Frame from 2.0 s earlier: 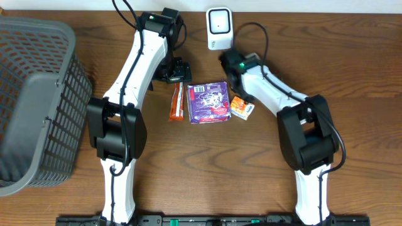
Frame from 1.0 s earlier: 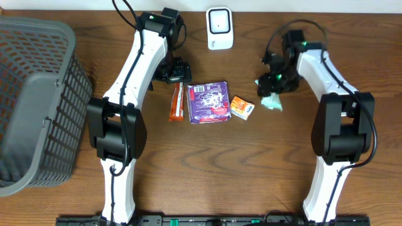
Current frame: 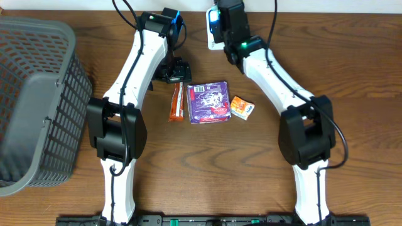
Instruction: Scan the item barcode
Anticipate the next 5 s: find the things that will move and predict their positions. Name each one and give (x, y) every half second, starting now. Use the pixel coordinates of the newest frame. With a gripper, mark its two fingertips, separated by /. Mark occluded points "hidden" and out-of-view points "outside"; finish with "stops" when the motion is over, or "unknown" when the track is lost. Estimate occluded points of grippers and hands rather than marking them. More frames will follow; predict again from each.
mint green packet: hidden hidden (347, 56) (375, 78) (382, 78) stops
small orange packet: (242, 108) (242, 108) (242, 108) (242, 108) (242, 108) (242, 108) (247, 110) (260, 114) (267, 116) stops
robot's right gripper: (226, 17)/(226, 17) (228, 21)/(229, 21) (321, 29)/(321, 29) (361, 69)/(391, 81) (311, 53)/(332, 65) (247, 86)/(270, 88) (245, 106)/(257, 105) (270, 110)/(290, 112) (255, 110)/(277, 108) (259, 119)/(274, 117) (263, 120)/(268, 120)

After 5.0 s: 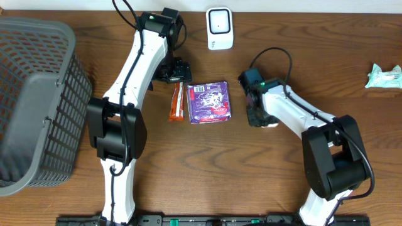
small orange packet: (268, 117) (255, 107) (255, 109) (259, 112) (262, 116) (260, 116) (251, 117) (247, 122) (254, 108) hidden hidden
robot's right gripper: (263, 120)/(268, 120) (251, 107)/(251, 107) (262, 117)/(264, 118) (275, 112)/(286, 117) (263, 109)/(276, 113) (261, 118)/(266, 119) (252, 117)/(252, 117) (248, 124)/(248, 124) (259, 90)/(259, 90) (235, 17)/(235, 17) (229, 19)/(229, 19)

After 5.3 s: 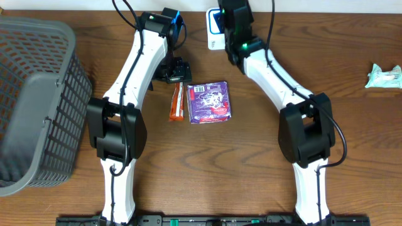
small orange packet: hidden hidden hidden (347, 67) (356, 65) stops
purple and pink square pack: (209, 102) (209, 102) (209, 102) (209, 102) (209, 102) (209, 102) (212, 102) (227, 97) (243, 93) (270, 92) (292, 92)
robot's right gripper: (231, 1)/(231, 1) (230, 17)/(230, 17) (267, 28)/(267, 28) (343, 56)/(366, 56) (333, 58)/(362, 65) (270, 57)/(289, 66) (218, 89)/(240, 91) (219, 107)/(227, 108) (237, 104)/(237, 104) (295, 83)/(295, 83) (290, 94)/(296, 93)

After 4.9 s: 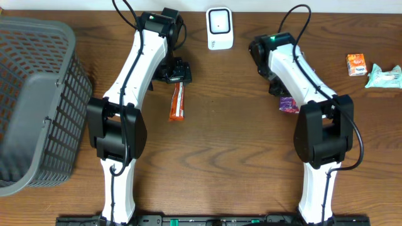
purple and pink square pack: (296, 92) (273, 93) (255, 94) (255, 94) (250, 94) (242, 33) (219, 12) (252, 21) (347, 61) (379, 102) (388, 117)
robot's right gripper: (298, 94)/(300, 94) (243, 98)/(271, 94) (249, 76)/(280, 76) (264, 88)/(289, 93) (254, 96)/(260, 98) (247, 38)/(247, 38) (223, 17)/(224, 17) (263, 31)/(264, 32) (361, 72)/(362, 72) (387, 89)/outside (363, 65)/(378, 91)

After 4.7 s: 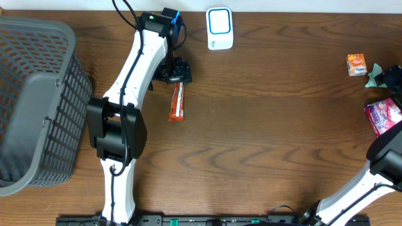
red-orange snack bar: (178, 97) (178, 97) (178, 97) (178, 97) (178, 97) (178, 97) (178, 97) (198, 103) (224, 111) (249, 119) (256, 122)
robot's left gripper: (153, 89)/(182, 85) (153, 89)/(182, 85) (153, 89)/(182, 85) (153, 89)/(182, 85) (154, 86)/(183, 82) (156, 86)/(185, 81) (151, 95)/(179, 92) (168, 104)/(193, 102) (201, 115)/(203, 115) (248, 131)/(259, 133) (199, 96)/(226, 92)
robot's right gripper: (380, 85)/(399, 110) (338, 54)/(353, 78) (251, 73)/(274, 85) (272, 87)/(300, 95) (283, 87)/(312, 96) stops

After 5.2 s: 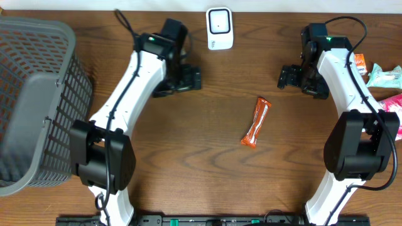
red-orange snack bar: (256, 122) (256, 122) (256, 122) (256, 122) (256, 125) (227, 113) (222, 104) (232, 118) (236, 124) stops
robot's left gripper: (165, 94)/(194, 89) (147, 98)/(177, 93) stops
robot's right gripper: (283, 87)/(312, 96) (266, 89)/(292, 101) (243, 111)/(270, 116) (242, 127)/(261, 132) (256, 136)/(256, 136) (226, 124)/(226, 124) (220, 117)/(220, 117) (233, 133)/(237, 135) (253, 124)/(260, 126) (230, 124)/(246, 124) (227, 126)/(241, 126)

